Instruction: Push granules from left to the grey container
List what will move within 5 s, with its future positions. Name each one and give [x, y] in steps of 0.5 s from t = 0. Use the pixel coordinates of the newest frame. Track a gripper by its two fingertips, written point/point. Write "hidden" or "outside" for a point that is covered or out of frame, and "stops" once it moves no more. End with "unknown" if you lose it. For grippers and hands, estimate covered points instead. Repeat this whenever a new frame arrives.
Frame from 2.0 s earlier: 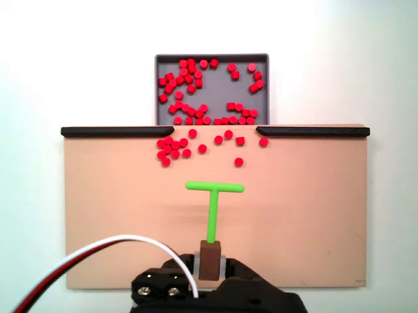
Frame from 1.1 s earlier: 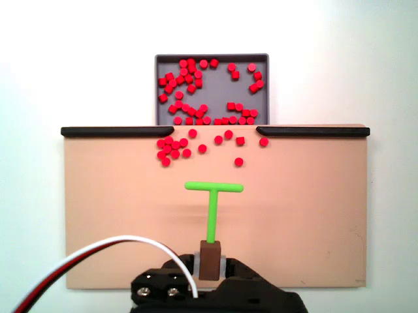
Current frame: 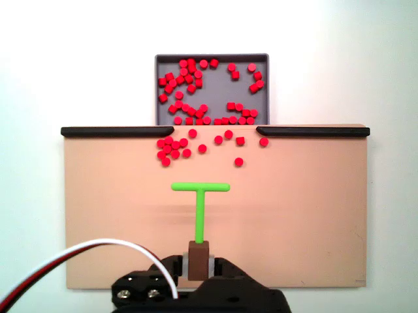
green T-shaped pusher with brown handle: [200, 229] [188, 230] [170, 237] [153, 230] [134, 202] [124, 190] [114, 179] [118, 178] [123, 173] [123, 168] [128, 172]
black robot gripper: [185, 258]/[212, 259] [172, 258]/[198, 260] [145, 259]/[167, 270] [118, 241]/[132, 260] [98, 205]/[105, 225] [87, 191]/[94, 212] [77, 178]/[83, 198] [81, 176]/[86, 196] [86, 171]/[91, 190] [86, 167]/[91, 186] [91, 170]/[96, 189]

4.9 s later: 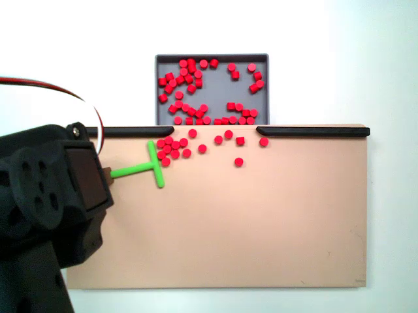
green T-shaped pusher with brown handle: [127, 171] [134, 172] [145, 170] [149, 168] [154, 165] [157, 163] [158, 162] [162, 159] [147, 163] [120, 174] [92, 184]
red granule: [161, 143] [165, 142] [172, 138] [175, 132] [178, 125] [181, 121] stops
red granule: [168, 140] [172, 138] [178, 132] [179, 125] [180, 117] [181, 112] stops
red granule: [176, 145] [178, 143] [182, 140] [183, 139] [184, 137] [185, 136] [186, 136] [188, 135] [191, 134] [193, 134] [194, 133]
red granule: [184, 142] [187, 142] [189, 141] [191, 140] [193, 140] [195, 140] [195, 140] [198, 138] [200, 136] [201, 135] [203, 134]
red granule: [167, 149] [171, 147] [176, 146] [180, 145] [184, 144] [187, 143] [188, 143] [191, 142] [194, 141] [196, 141] [198, 141]
red granule: [161, 155] [168, 155] [178, 155] [182, 153] [186, 152] [189, 151] [191, 151] [194, 150] [196, 149] [198, 149] [200, 149]
red granule: [175, 154] [177, 154] [186, 153] [190, 151] [194, 149] [197, 148] [198, 148] [201, 146] [203, 144] [204, 143] [205, 142]
red granule: [187, 153] [187, 153] [194, 153] [196, 154] [198, 154] [200, 155] [201, 155] [204, 154] [207, 154] [209, 154] [211, 154]
red granule: [166, 162] [170, 163] [180, 162] [184, 161] [189, 160] [192, 159] [193, 159] [196, 158] [199, 158] [201, 158] [203, 158]
red granule: [193, 134] [193, 134] [193, 134] [193, 133] [193, 132] [193, 132] [193, 132] [193, 126] [192, 122] stops
red granule: [202, 149] [202, 149] [202, 149] [203, 149] [204, 149] [205, 149] [206, 149] [208, 148] [210, 147] stops
black robot gripper: [89, 170]/[95, 189] [97, 170]/[102, 189] [109, 168]/[114, 187] [114, 165]/[119, 185] [120, 163]/[125, 183] [124, 162]/[129, 181] [125, 160]/[131, 180] [129, 158]/[135, 177] [114, 166]/[123, 186] [85, 183]/[98, 203] [55, 199]/[73, 219]

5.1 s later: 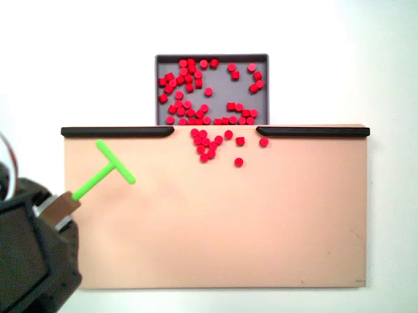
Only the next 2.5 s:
green T-shaped pusher with brown handle: [87, 186] [106, 266] [185, 289] [203, 275] [208, 271] [212, 268]
black robot gripper: [50, 203]/[68, 222] [84, 294]/[111, 301] [169, 312]/[197, 312] [189, 305]/[217, 306] [193, 301]/[220, 303] [196, 297]/[224, 300]

